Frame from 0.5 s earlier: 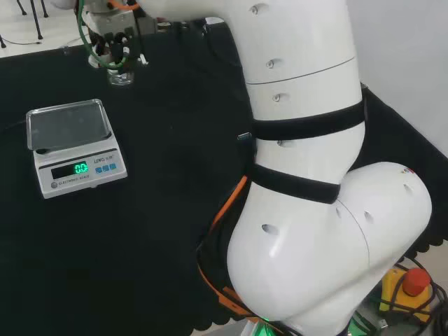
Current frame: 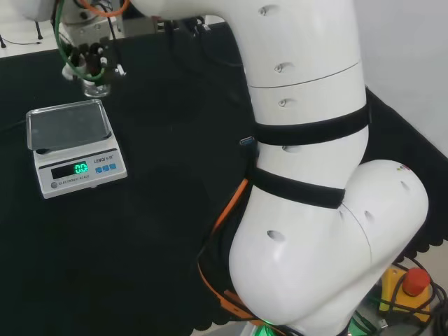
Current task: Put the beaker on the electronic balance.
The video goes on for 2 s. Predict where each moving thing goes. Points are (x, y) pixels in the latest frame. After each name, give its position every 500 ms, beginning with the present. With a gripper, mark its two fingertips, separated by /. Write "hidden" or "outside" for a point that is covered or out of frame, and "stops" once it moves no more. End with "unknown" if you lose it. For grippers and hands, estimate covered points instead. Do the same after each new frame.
clear glass beaker: (95, 83) (77, 110) (68, 126) (70, 124) (72, 123)
robot gripper: (83, 78)/(107, 76) (65, 106)/(89, 103) (55, 122)/(80, 119) (58, 120)/(82, 117) (59, 119)/(84, 116)

